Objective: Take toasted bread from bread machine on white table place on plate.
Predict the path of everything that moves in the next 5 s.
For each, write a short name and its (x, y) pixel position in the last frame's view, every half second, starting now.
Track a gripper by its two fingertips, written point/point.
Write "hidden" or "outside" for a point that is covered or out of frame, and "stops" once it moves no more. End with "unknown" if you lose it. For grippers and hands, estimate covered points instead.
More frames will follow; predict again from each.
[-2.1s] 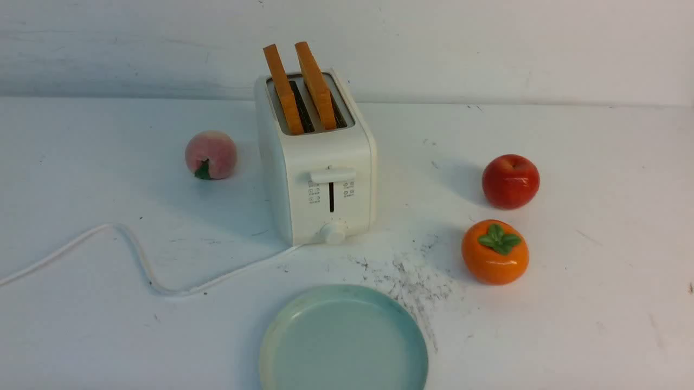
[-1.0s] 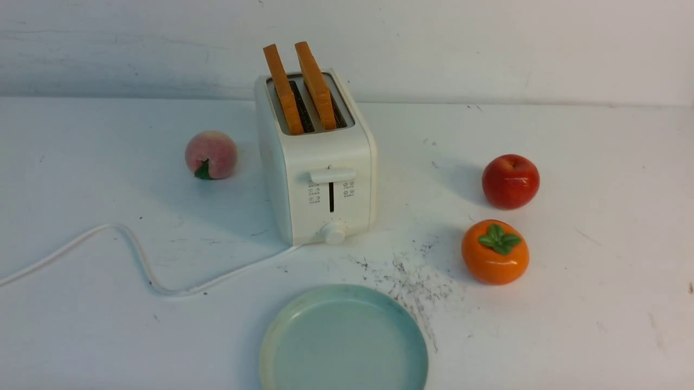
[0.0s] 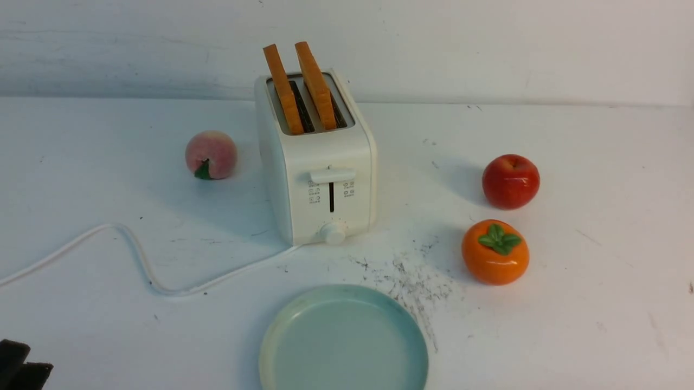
robot's left gripper: (31, 372)/(15, 351) (20, 364)/(0, 344) outside (197, 284)/(197, 284) (218, 285)/(218, 285) (164, 266)/(164, 266) (160, 265)/(160, 265) (163, 266)/(165, 266) (167, 271)/(169, 270) (165, 280)/(168, 279) (162, 286)/(166, 284)
robot's right gripper: outside outside outside outside (467, 143)/(468, 143) (324, 77)/(325, 77) (316, 86)/(336, 78) (314, 82)/(344, 68) (309, 97)/(338, 87) (332, 57)/(342, 54) outside

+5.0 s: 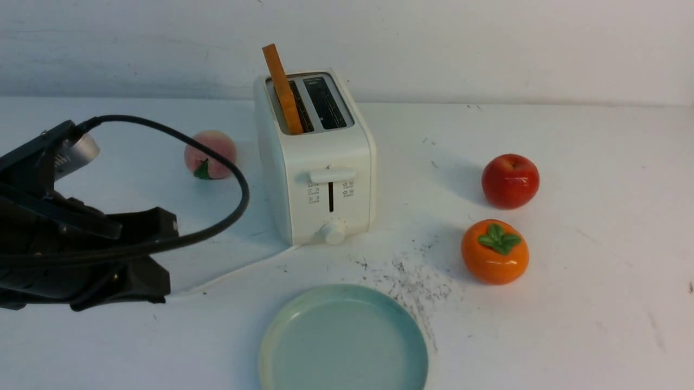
toast slice: hidden (429, 346) (331, 329) (322, 349) (323, 352) (328, 354) stops
pale green plate: (344, 354) (344, 354) (344, 354) (326, 356) (317, 360) stops
robot's left gripper: (162, 286)/(166, 284) (161, 288)/(165, 286) (160, 287)/(166, 285) (159, 288)/(166, 285) (159, 288)/(167, 284) (159, 283)/(168, 280) (183, 277)/(192, 273) (248, 183)/(254, 179) (278, 131)/(278, 131) (281, 86)/(299, 85) (278, 90)/(312, 90)
robot's right gripper: outside (443, 353)/(452, 346) (354, 334)/(361, 327) (347, 358)/(355, 352) (351, 346)/(371, 332) (372, 319)/(409, 292) (555, 282)/(570, 272) outside outside outside outside

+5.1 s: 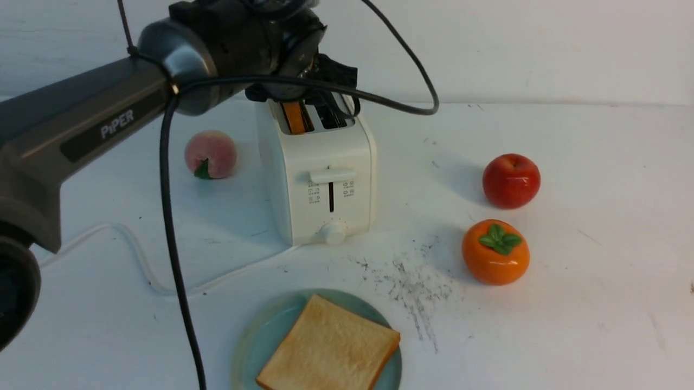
toast slice: (329, 353) (329, 353) (329, 353) (329, 353) (335, 352) (348, 350) (353, 347) stops
toast slice: (285, 94) (290, 85) (303, 52) (329, 81) (344, 197) (357, 331) (370, 319) (375, 320) (367, 328) (355, 336) (355, 338)
pale green plate: (317, 360) (317, 360) (317, 360) (317, 360) (324, 358) (337, 355) (342, 354) (345, 352) stops
robot's left gripper: (278, 90)/(310, 92) (298, 96)/(307, 97) (287, 4)/(298, 4) outside (305, 265)/(317, 265) (339, 315)/(349, 313) (357, 279)/(367, 276) (347, 318)/(360, 316) (319, 323)/(362, 323) (253, 323)/(300, 326) (274, 273)/(274, 273)

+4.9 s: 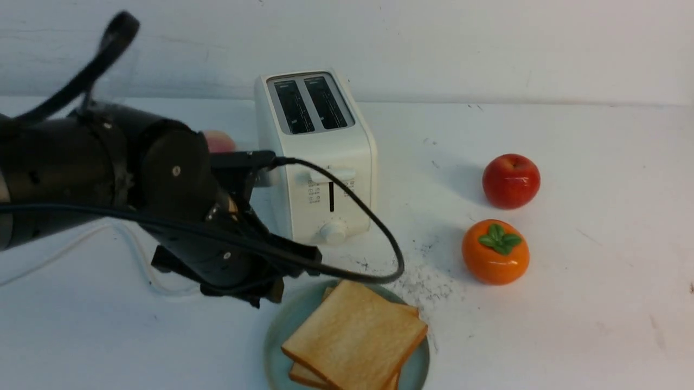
robot's left gripper: (260, 295)/(280, 296) (275, 274)/(275, 274) (275, 271)/(275, 271) (280, 256)/(280, 256) (281, 257)/(281, 257) (290, 283)/(291, 283) (274, 261)/(276, 261) (47, 186)/(51, 186) (83, 285)/(86, 286) (118, 343)/(122, 344) (89, 331)/(95, 332)

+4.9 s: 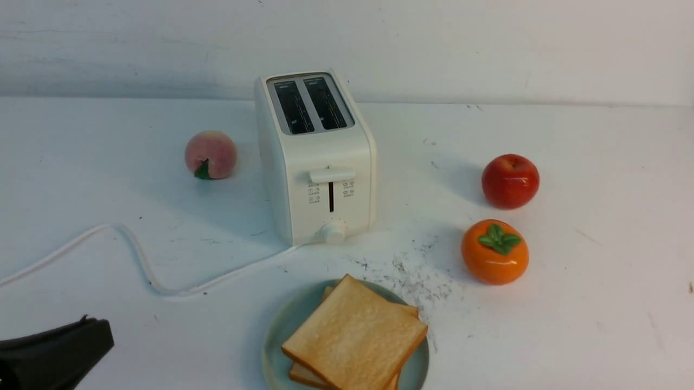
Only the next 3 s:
robot's left gripper: (101, 335)/(106, 336) outside outside outside stops

